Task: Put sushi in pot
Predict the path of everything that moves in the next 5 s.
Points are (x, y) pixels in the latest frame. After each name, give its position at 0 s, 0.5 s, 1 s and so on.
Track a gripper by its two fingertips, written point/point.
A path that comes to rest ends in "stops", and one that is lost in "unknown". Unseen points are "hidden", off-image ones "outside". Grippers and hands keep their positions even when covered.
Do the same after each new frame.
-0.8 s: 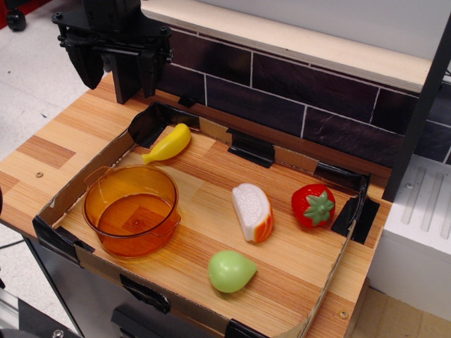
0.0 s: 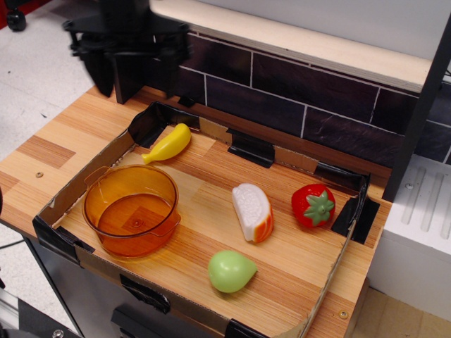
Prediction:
white and orange sushi: (253, 213) (253, 213) (253, 213) (253, 213) (253, 213) (247, 216) (231, 192) (189, 140) (125, 151) (118, 181) (120, 195)
black robot gripper: (106, 96)/(170, 96) (145, 133)/(208, 130) (183, 171)/(247, 163) (208, 200)/(270, 190) (216, 218)/(277, 208) (221, 226)/(271, 219) (210, 207)/(257, 199) (166, 156)/(217, 146) (100, 164)/(149, 158) (95, 194)/(142, 189) (96, 207)/(149, 203)

